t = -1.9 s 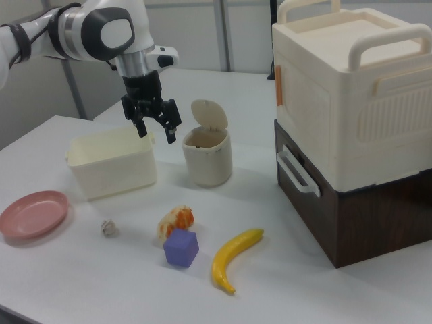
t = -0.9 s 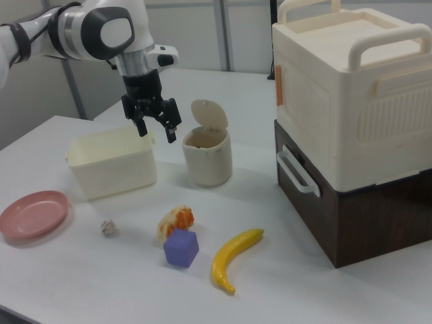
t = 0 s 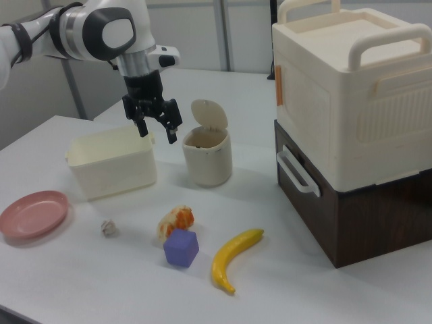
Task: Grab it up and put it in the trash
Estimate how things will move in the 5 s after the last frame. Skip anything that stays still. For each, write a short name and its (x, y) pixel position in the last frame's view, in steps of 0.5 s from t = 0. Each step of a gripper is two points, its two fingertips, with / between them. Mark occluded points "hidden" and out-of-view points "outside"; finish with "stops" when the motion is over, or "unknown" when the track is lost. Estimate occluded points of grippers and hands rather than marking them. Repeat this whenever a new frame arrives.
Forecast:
crumpled white paper ball: (109, 227) (109, 227) (109, 227) (109, 227) (109, 227) (109, 227) (109, 227) (110, 225) (111, 217) (113, 208) (162, 156)
gripper: (173, 142)/(146, 136) (170, 145)/(144, 139) (139, 172)/(112, 169) (128, 199)/(104, 197) (122, 220)/(99, 218) (118, 231)/(102, 230) (118, 223)/(105, 223) (122, 215)/(108, 215) (115, 231)/(101, 231) (116, 221)/(109, 221) (180, 136)/(173, 136)

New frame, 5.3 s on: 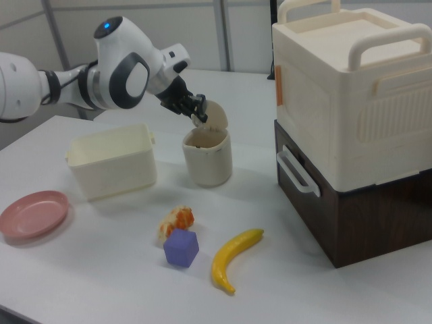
crumpled white paper ball: (198, 119) (233, 156) (268, 193) (294, 221) (294, 221) (294, 221) (295, 221) (295, 221) hidden hidden hidden
gripper: (205, 120)/(197, 119) (207, 123)/(185, 116) (209, 135)/(187, 131) (231, 155)/(208, 147) (260, 184)/(244, 165) (285, 211)/(271, 188) (287, 230)/(274, 207) (303, 221)/(290, 201) (303, 225)/(292, 211) (301, 213)/(296, 208) (267, 182)/(262, 177)

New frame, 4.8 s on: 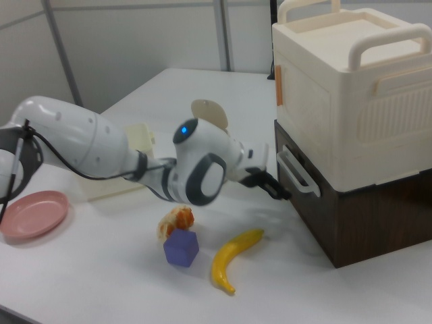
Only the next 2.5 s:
gripper: (290, 197)/(285, 192) (240, 161)/(236, 157) (220, 136)/(216, 132) (215, 138)/(201, 127) (198, 145)/(183, 133) (154, 151)/(132, 146)

